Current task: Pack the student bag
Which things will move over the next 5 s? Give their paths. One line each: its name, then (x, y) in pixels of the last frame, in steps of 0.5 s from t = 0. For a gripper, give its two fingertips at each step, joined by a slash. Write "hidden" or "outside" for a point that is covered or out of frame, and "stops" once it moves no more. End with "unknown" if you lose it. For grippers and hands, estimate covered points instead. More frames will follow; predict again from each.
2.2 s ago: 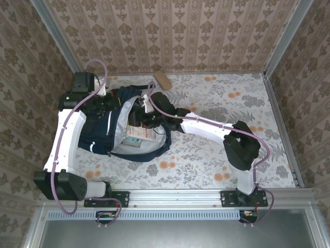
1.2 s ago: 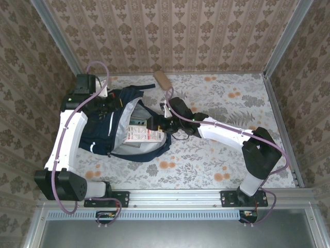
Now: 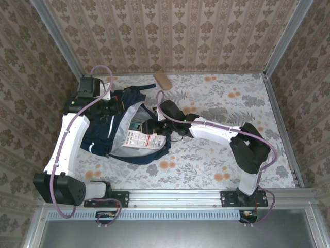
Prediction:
white printed package: (144, 140) (144, 139) (143, 139) (143, 139) (144, 139) (143, 142) (142, 147) (141, 149) stops
robot's left gripper: (122, 107)/(122, 107) (122, 108)/(122, 108) (124, 109)/(124, 109) (124, 110)/(124, 110) (125, 111)/(125, 111) (127, 113)/(127, 113) (128, 115)/(128, 115) (126, 114)/(126, 114) (120, 114)/(120, 114) (125, 115)/(125, 115) (127, 116)/(127, 116)
robot's right gripper: (142, 131)/(152, 131) (142, 134)/(151, 134) (131, 140)/(139, 142) (123, 135)/(130, 138) (143, 136)/(153, 139) (140, 125)/(146, 127) (137, 138)/(143, 139) (148, 126)/(154, 128) (165, 102)/(165, 102) (161, 83)/(161, 83) (162, 82)/(162, 82)

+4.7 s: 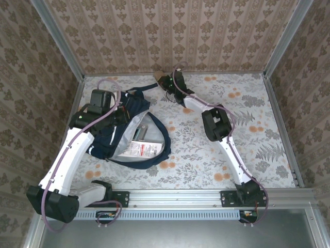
tan glasses case: (162, 80) (161, 81) (161, 83) (161, 83) (162, 86) (167, 100) (171, 114) (174, 123) (176, 124) (164, 117) (151, 129)
robot's right gripper: (160, 79)/(160, 79) (166, 90)/(166, 90) (171, 98)/(171, 98) (162, 75)/(162, 75) (169, 82)/(169, 82) (180, 102)/(180, 102) (170, 119)/(182, 123) (169, 126)/(183, 126) (173, 127)/(181, 127) (164, 123)/(172, 120) (147, 133)/(153, 131)

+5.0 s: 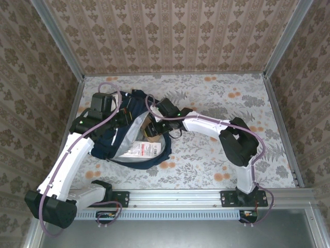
navy backpack: (128, 130) (129, 131) (130, 131) (130, 131) (130, 130) (134, 130) (143, 129) (147, 128) stops
white printed package: (140, 149) (144, 149) (146, 148) (146, 148) (145, 147) (148, 146) (156, 146) (159, 147) (156, 149) stops
tan glasses case: (151, 129) (155, 127) (158, 126) (157, 125) (157, 124) (159, 124) (173, 129) (177, 132) (173, 136) (171, 138) (171, 138)
teal calculator: hidden hidden hidden hidden hidden hidden (154, 128) (153, 129) (150, 134) (147, 137) (147, 137)
grey notebook: (135, 136) (137, 136) (139, 136) (139, 136) (139, 135) (142, 135) (152, 134) (156, 135) (151, 139) (149, 141) (149, 141)
robot's left gripper: (130, 117)/(130, 117) (131, 117)/(131, 117) (131, 116)/(131, 116) (132, 116)/(132, 116) (132, 116)/(132, 116) (135, 115)/(135, 115) (144, 102)/(144, 102) (144, 108)/(144, 108) stops
robot's right gripper: (147, 133)/(153, 131) (157, 128)/(166, 125) (156, 131)/(167, 126) (165, 127)/(171, 126) (166, 125)/(166, 125) (169, 119)/(169, 119) (189, 130)/(189, 130) (189, 121)/(193, 121) (176, 126)/(179, 126) (174, 126)/(182, 125) (159, 146)/(164, 143)

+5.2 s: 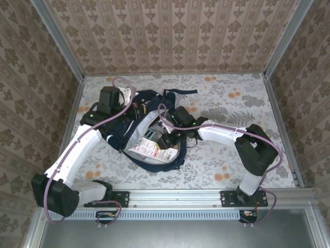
navy backpack: (146, 130) (146, 130) (146, 130) (146, 130) (146, 130) (149, 131) (157, 127) (160, 123) (161, 121) stops
white printed package: (155, 150) (161, 145) (169, 133) (169, 131) (165, 130) (167, 131) (181, 124) hidden hidden hidden hidden
tan glasses case: (171, 138) (171, 140) (171, 143) (171, 144) (171, 144) (173, 144) (185, 132) hidden hidden (196, 121) (196, 121)
grey notebook: (149, 141) (147, 142) (147, 142) (147, 142) (147, 142) (149, 142) (162, 138) hidden hidden hidden hidden
robot's left gripper: (144, 109)/(144, 109) (144, 109)/(144, 109) (144, 111)/(144, 111) (146, 112)/(146, 112) (149, 114)/(149, 114) (157, 118)/(157, 118) (171, 108)/(171, 108) (177, 99)/(183, 99) (140, 129)/(148, 126) (135, 150)/(141, 144) (123, 143)/(131, 134)
robot's right gripper: (157, 147)/(160, 144) (162, 140)/(162, 140) (172, 128)/(172, 128) (168, 122)/(168, 122) (168, 122)/(175, 123) (182, 123)/(191, 124) (193, 122)/(201, 123) (193, 132)/(202, 132) (176, 148)/(185, 145) (159, 160)/(166, 157) (153, 162)/(157, 160)

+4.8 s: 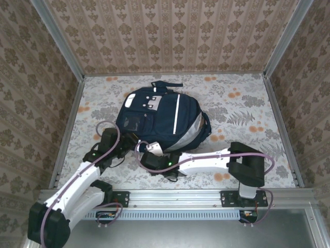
navy backpack: (162, 120) (162, 120) (162, 120) (162, 120) (162, 120) (162, 120) (162, 119) (161, 119) (160, 119) (158, 120) (154, 121)
robot's left gripper: (128, 146)/(135, 139) (121, 143)/(130, 135) (119, 143)/(129, 135) (114, 143)/(126, 134) (112, 143)/(124, 134) (115, 143)/(126, 134) (132, 157)/(139, 148) (136, 152)/(141, 146) (136, 146)/(136, 146) (131, 146)/(131, 146) (124, 144)/(124, 144)
robot's right gripper: (152, 164)/(157, 161) (153, 160)/(156, 159) (153, 159)/(158, 158) (153, 158)/(158, 157) (156, 157)/(158, 156) (158, 157)/(158, 157) (155, 157)/(155, 157) (154, 157)/(154, 157) (155, 155)/(155, 155) (170, 154)/(170, 154) (187, 148)/(187, 148)

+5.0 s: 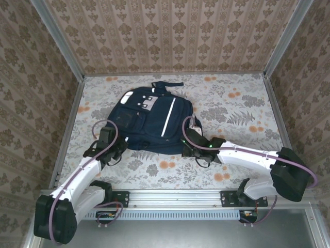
navy backpack: (154, 121) (147, 120) stops
robot's left gripper: (124, 144)/(124, 144) (113, 140)/(119, 133) (146, 156)/(152, 150) (161, 151)/(168, 144) (168, 146)/(168, 146) (159, 149)/(159, 149) (157, 148)/(157, 147) (151, 148)/(154, 144) (126, 144)/(133, 135) (123, 149)/(131, 139) (123, 150)/(130, 140)
robot's right gripper: (187, 148)/(187, 148) (177, 149)/(177, 149) (176, 151)/(176, 151) (178, 153)/(178, 153) (178, 152)/(178, 152) (179, 151)/(179, 151) (183, 153)/(187, 154) (180, 150)/(184, 149) (173, 153)/(177, 153) stops

